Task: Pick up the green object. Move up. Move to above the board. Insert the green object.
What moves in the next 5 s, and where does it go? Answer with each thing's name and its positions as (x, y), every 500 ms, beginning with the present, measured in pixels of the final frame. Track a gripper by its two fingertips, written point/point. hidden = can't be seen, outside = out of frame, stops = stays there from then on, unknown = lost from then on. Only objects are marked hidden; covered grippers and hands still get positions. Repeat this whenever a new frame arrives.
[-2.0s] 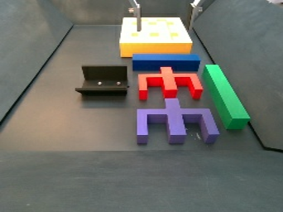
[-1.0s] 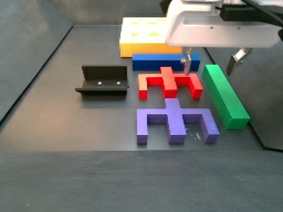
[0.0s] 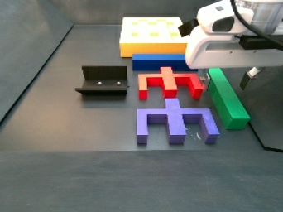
green rectangular bar: (225, 96) (225, 96) (222, 96) (222, 96) (222, 96) (220, 94) (218, 91) (217, 90) (219, 87) (224, 75) hidden
gripper: (206, 88)/(239, 87) (198, 92)/(231, 90) (198, 97)/(231, 95) (199, 100)/(231, 98) (199, 100)/(231, 98) (207, 99)/(221, 98) (205, 94)/(220, 93) (205, 94)/(219, 93) (206, 90)/(221, 89) (218, 56)/(235, 55) outside

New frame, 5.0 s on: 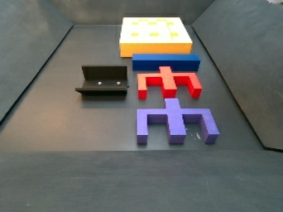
green rectangular bar: hidden hidden hidden hidden hidden hidden (164, 4) (165, 11) (166, 18) (168, 25) (167, 25)
gripper: outside outside outside outside outside outside (155, 6)/(167, 5) (153, 18)/(163, 17) (157, 21)/(167, 21) (159, 27)/(169, 28) (159, 28)/(169, 28)

